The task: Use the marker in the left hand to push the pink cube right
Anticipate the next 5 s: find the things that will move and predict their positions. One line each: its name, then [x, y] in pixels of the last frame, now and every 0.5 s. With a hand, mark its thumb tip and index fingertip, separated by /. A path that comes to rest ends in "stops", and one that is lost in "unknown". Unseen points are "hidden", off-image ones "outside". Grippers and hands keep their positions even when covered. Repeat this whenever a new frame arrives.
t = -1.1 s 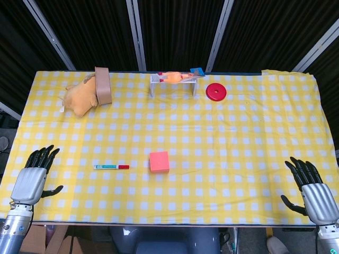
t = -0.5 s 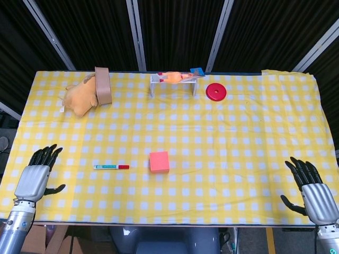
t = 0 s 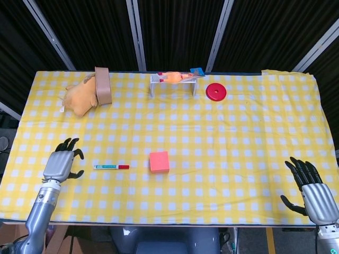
teal marker with red cap: [111, 167] [111, 167] [112, 166] [112, 167] [116, 164] [126, 162] [139, 161] [151, 161] [159, 162] [166, 165] [177, 167]
pink cube: [159, 162] [159, 162] [159, 162] [159, 162] [159, 162] [160, 162] [166, 163] [178, 165] [186, 166] [192, 169] [204, 172]
left robot hand: [83, 171]/[83, 158] [102, 170]/[101, 160] [106, 168]/[106, 161] [108, 169]/[107, 164] [112, 166]/[111, 161] [122, 164]/[121, 159] [135, 163]/[135, 158] [147, 163]/[146, 158] [154, 164]/[154, 159] [160, 166]/[160, 161] [171, 168]/[171, 163]

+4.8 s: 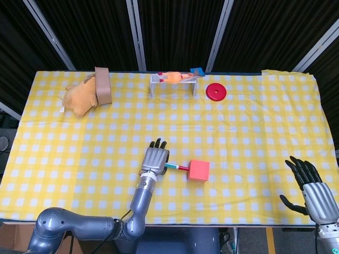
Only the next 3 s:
teal marker with red cap: [172, 166] [184, 168] [195, 172] [198, 172] [180, 165] [148, 157] [124, 156]
pink cube: [199, 171] [211, 175] [221, 179] [225, 181] stops
left robot hand: [166, 167]/[166, 162] [179, 169]/[179, 164] [189, 173]/[190, 167] [191, 173]/[192, 168] [174, 166]/[175, 160] [142, 159]/[142, 153] [119, 158]/[119, 152]

